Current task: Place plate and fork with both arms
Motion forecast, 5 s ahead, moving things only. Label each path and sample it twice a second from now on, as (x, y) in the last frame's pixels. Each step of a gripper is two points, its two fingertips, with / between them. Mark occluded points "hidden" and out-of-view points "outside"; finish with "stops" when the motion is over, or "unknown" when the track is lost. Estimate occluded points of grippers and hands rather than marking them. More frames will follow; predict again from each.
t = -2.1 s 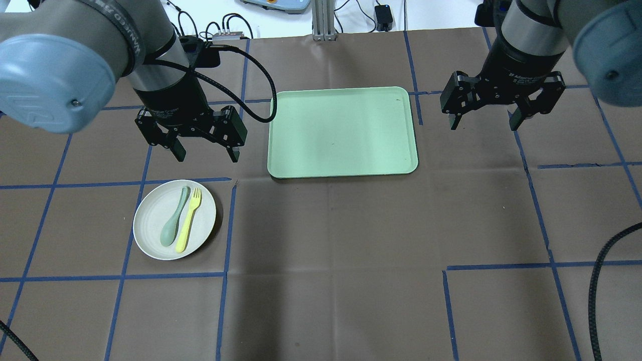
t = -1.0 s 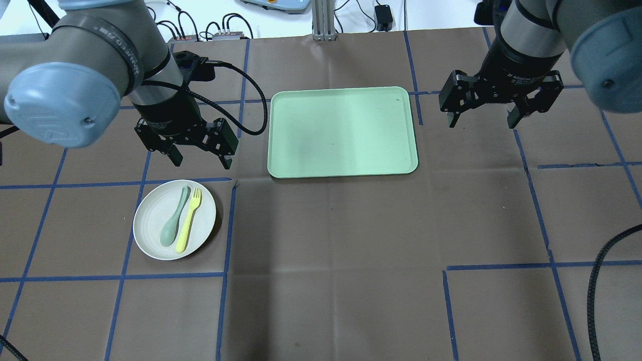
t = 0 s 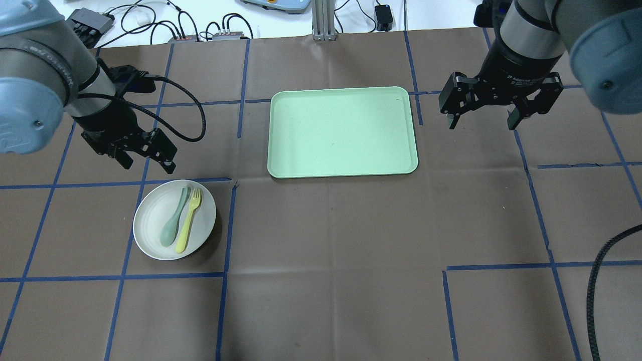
white round plate: (175, 220) (175, 220) (175, 220) (175, 220) (175, 220) (176, 221) (180, 220) (196, 203) (250, 169) (304, 144) (330, 131)
yellow plastic fork: (189, 220) (189, 220) (189, 220) (189, 220) (189, 220) (190, 222) (194, 220) (210, 202) (262, 168) (314, 143) (339, 131)
pale green spoon: (174, 219) (174, 219) (174, 219) (174, 219) (174, 219) (176, 220) (180, 218) (195, 203) (249, 171) (302, 146) (327, 133)
robot's left gripper: (132, 167)/(172, 170) (120, 190)/(156, 192) (123, 196)/(152, 204) (126, 207)/(151, 214) (134, 212)/(153, 217) (139, 213)/(154, 216) (146, 215)/(147, 215) (156, 203)/(157, 203) (210, 177)/(211, 176) (267, 145)/(268, 145) (292, 132)/(293, 132)

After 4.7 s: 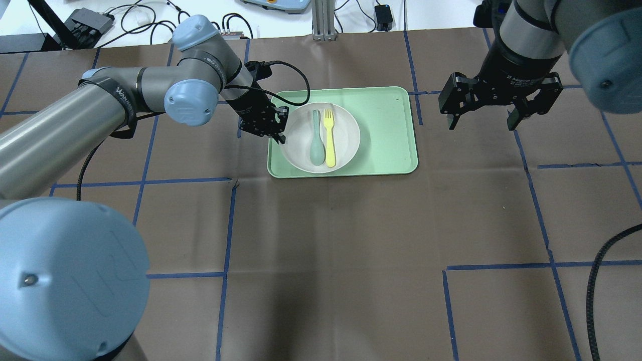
white round plate: (320, 137) (338, 126) (345, 128) stops
yellow plastic fork: (329, 137) (347, 127) (353, 128) stops
pale green spoon: (317, 139) (335, 129) stops
robot's left gripper: (281, 140)/(282, 140) (300, 127)/(301, 127) (307, 129)/(308, 129) (304, 129)/(307, 129) (266, 134)/(291, 128) (193, 144)/(237, 140) (147, 168)/(201, 166) (144, 169)/(199, 167) (145, 163)/(198, 160) (143, 149)/(196, 145) (149, 111)/(200, 107)
robot's right gripper: (453, 124)/(507, 125) (453, 125)/(507, 126) (453, 124)/(507, 125) (453, 125)/(507, 126) (453, 125)/(507, 126) (453, 125)/(508, 126) (453, 121)/(507, 122) (430, 97)/(480, 98) (359, 86)/(401, 86) (344, 104)/(381, 105) (346, 116)/(378, 117)

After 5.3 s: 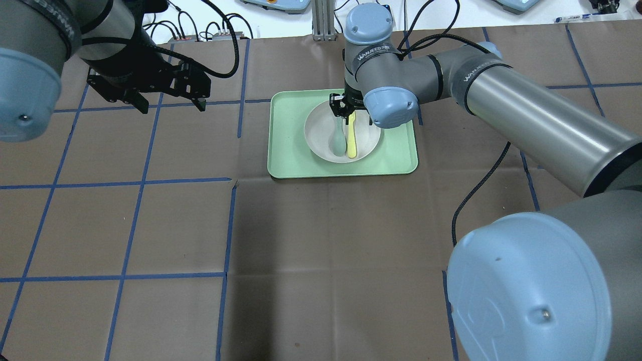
yellow plastic fork: (351, 130) (351, 130) (351, 130) (351, 130) (351, 130) (351, 129) (352, 122) (358, 116) (374, 109) (392, 114) (395, 119)
robot's left gripper: (150, 109)/(202, 106) (151, 124)/(204, 123) (146, 131)/(200, 129) (142, 130)/(196, 128) (142, 135)/(196, 133) (141, 135)/(195, 133) (140, 136)/(195, 134) (142, 149)/(197, 146) (147, 156)/(201, 155) (150, 154)/(201, 159) (150, 154)/(201, 160)
robot's right gripper: (349, 120)/(372, 120) (350, 125)/(368, 125) (349, 130)/(366, 131) (348, 134)/(365, 134) (348, 135)/(365, 136) (350, 135)/(362, 136) (352, 129)/(359, 130) (352, 121)/(359, 121) (373, 113)/(380, 114) (390, 119)/(398, 119) (394, 124)/(401, 124)

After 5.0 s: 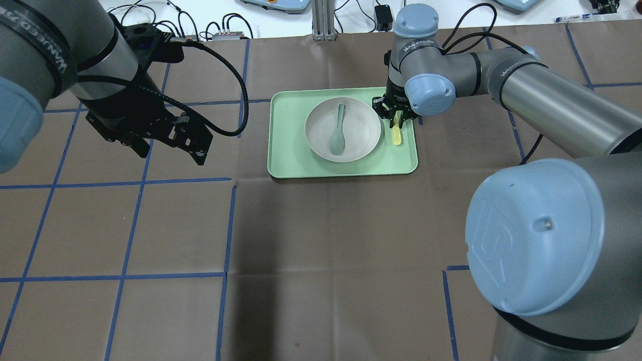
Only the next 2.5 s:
robot's right gripper: (394, 124)/(401, 124) (388, 120)/(414, 121) (401, 106)/(440, 106) (439, 102)/(486, 101) (449, 129)/(501, 128) (450, 132)/(504, 132)

